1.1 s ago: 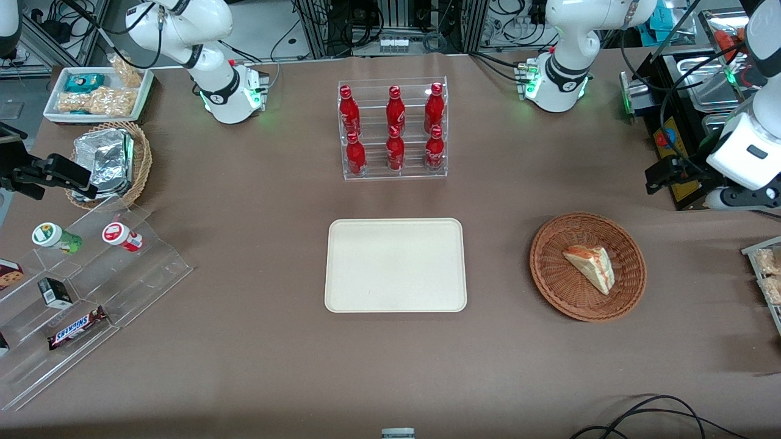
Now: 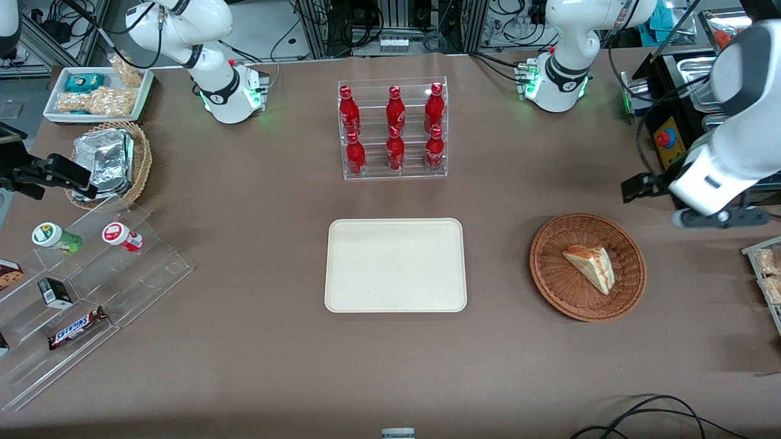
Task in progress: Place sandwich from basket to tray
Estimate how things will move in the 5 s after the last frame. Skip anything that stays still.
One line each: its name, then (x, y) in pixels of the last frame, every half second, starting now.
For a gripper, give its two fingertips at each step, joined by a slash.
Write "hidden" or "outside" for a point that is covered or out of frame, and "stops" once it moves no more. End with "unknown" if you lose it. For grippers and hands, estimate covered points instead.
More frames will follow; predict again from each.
triangular wrapped sandwich: (592, 267) (592, 267) (592, 267) (592, 267) (593, 265) (578, 261) (482, 275) (417, 273) (399, 268) stops
gripper: (627, 198)/(672, 197) (591, 232)/(628, 230) (589, 253)/(612, 230) (582, 265)/(599, 240) (593, 255)/(598, 247) (576, 250)/(580, 245) (478, 254)/(481, 252) (411, 250)/(415, 250) (397, 249)/(401, 248) (382, 252)/(405, 248) (421, 224)/(460, 213)

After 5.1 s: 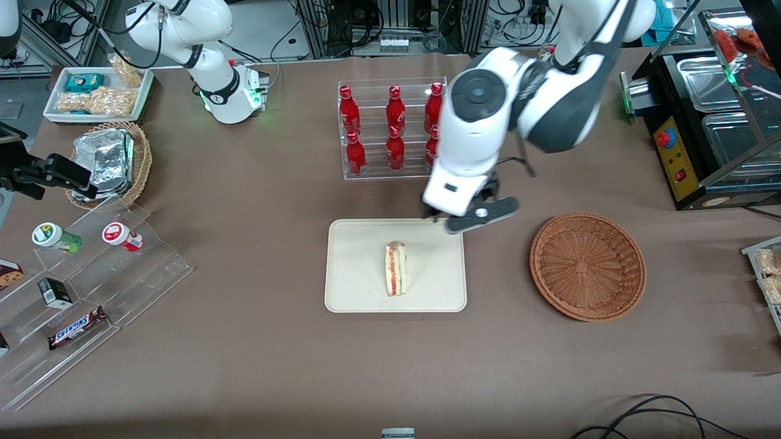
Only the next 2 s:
gripper: (436, 219)/(476, 206) (490, 230)/(528, 213) (563, 209)/(604, 197) (615, 186)/(660, 179) (645, 184)/(694, 183)

